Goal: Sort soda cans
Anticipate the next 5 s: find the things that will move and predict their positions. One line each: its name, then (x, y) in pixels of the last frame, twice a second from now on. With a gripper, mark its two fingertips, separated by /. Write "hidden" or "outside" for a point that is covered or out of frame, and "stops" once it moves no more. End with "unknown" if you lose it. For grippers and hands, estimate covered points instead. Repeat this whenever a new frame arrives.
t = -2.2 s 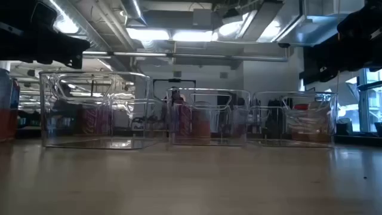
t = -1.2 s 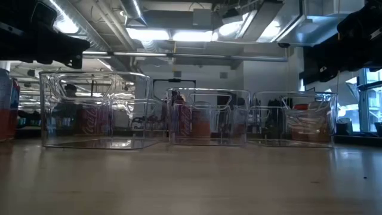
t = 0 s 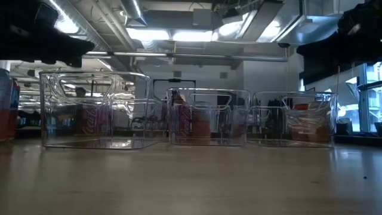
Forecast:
white and orange soda can: (201, 121) (201, 121) (201, 121) (201, 121) (201, 121) (201, 121) (201, 121) (201, 121) (201, 121) (201, 117) (210, 93)
robot's left gripper: (93, 47)/(92, 47) (99, 31)/(99, 30) (100, 25)/(100, 25) (101, 34)/(101, 33) (102, 40)/(102, 39) (103, 39)/(103, 38) (103, 44)/(103, 44) (103, 44)/(103, 44) (107, 47)/(107, 46) (119, 66)/(119, 66) (121, 66)/(121, 66)
robot's right gripper: (297, 51)/(297, 51) (295, 47)/(296, 47) (255, 57)/(255, 57) (220, 64)/(220, 64) (203, 67)/(210, 69) (196, 66)/(209, 71) (198, 77)/(211, 82) (192, 102)/(206, 106) (194, 110)/(208, 113) (195, 109)/(205, 111) (202, 81)/(211, 83)

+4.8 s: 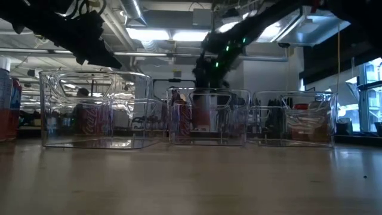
white and orange soda can: (201, 110) (226, 74) (258, 76) (271, 100) (273, 115) (273, 118) stops
robot's right gripper: (195, 96)/(205, 98) (223, 61)/(231, 65) (251, 65)/(261, 70) (261, 94)/(273, 97) (263, 107)/(276, 110) (263, 105)/(279, 107) (269, 81)/(285, 80) (300, 78)/(317, 71) (304, 86)/(322, 79) (307, 98)/(324, 89) (310, 109)/(327, 98)

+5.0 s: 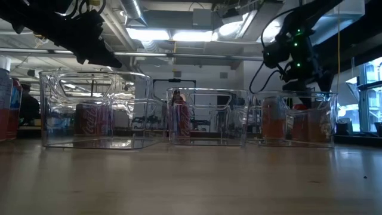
white and yellow soda can: (319, 122) (321, 122) (322, 122) (320, 122) (318, 122) (316, 122) (315, 122) (305, 106) (280, 67) (281, 64) (288, 90)
robot's right gripper: (310, 109)/(327, 98) (308, 115)/(326, 104) (309, 115)/(327, 105) (303, 115)/(321, 107) (295, 103)/(314, 96) (305, 116)/(325, 109) (308, 125)/(324, 120) (309, 112)/(322, 108) (282, 68)/(296, 69) (274, 57)/(285, 64) (289, 103)/(305, 102)

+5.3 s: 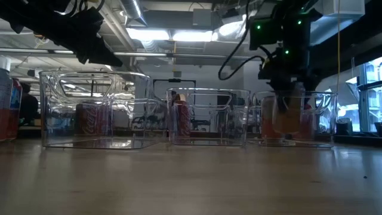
white and yellow soda can: (288, 109) (291, 119) stops
robot's left gripper: (122, 65)/(122, 64) (122, 65)/(122, 65) (121, 67)/(121, 67) (121, 67)/(122, 66) (114, 47)/(120, 39) (40, 43)/(40, 24) (0, 36)/(11, 24) outside outside outside outside/(2, 83)
robot's right gripper: (284, 112)/(300, 109) (284, 121)/(302, 114) (282, 98)/(299, 92) (277, 91)/(291, 87) (255, 56)/(269, 59) (245, 68)/(259, 71) (244, 69)/(258, 74) stops

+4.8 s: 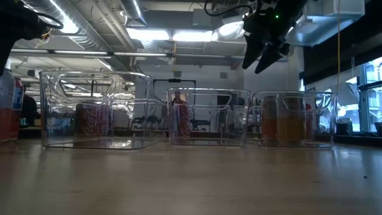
white and orange soda can: (3, 105) (7, 106) (7, 106) (7, 106) (7, 107) (6, 89) (31, 42) (101, 10) (171, 19) (205, 40) (207, 55)
robot's left gripper: outside outside/(3, 84) outside/(2, 83) outside/(1, 84) outside/(9, 99) outside/(8, 85) (9, 35)/(15, 21) (104, 13)/outside (177, 29)/outside (201, 54)/(206, 32) (203, 69)/(208, 52)
robot's right gripper: (244, 69)/(256, 73) (244, 68)/(256, 73) (244, 68)/(256, 73) (244, 69)/(256, 74) (244, 68)/(256, 74) (246, 67)/(257, 73) (250, 46)/(259, 61) (261, 22)/(264, 46) outside/(297, 18) (315, 18)/(306, 55) (270, 58)/(269, 90)

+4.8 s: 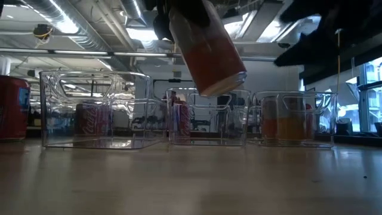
white and orange soda can: (207, 45) (207, 70) (206, 96) (208, 102) (211, 106) (210, 106) (209, 106) stops
robot's left gripper: (202, 63)/(207, 44) (198, 76)/(202, 62) (201, 98)/(205, 90) (205, 107)/(211, 102) (209, 106)/(219, 99) (200, 69)/(208, 51) (155, 22)/outside (137, 28)/(126, 5) (129, 37)/(117, 10) (128, 41)/(118, 13) (131, 44)/(124, 19)
robot's right gripper: (282, 24)/(277, 66) (254, 67)/(253, 80) (240, 106)/(240, 107) (237, 125)/(237, 125) (239, 129)/(239, 129) (242, 110)/(242, 110) (232, 41)/(233, 46) outside/(206, 40) (201, 3)/(205, 41) (195, 58)/(200, 80) (191, 78)/(199, 93)

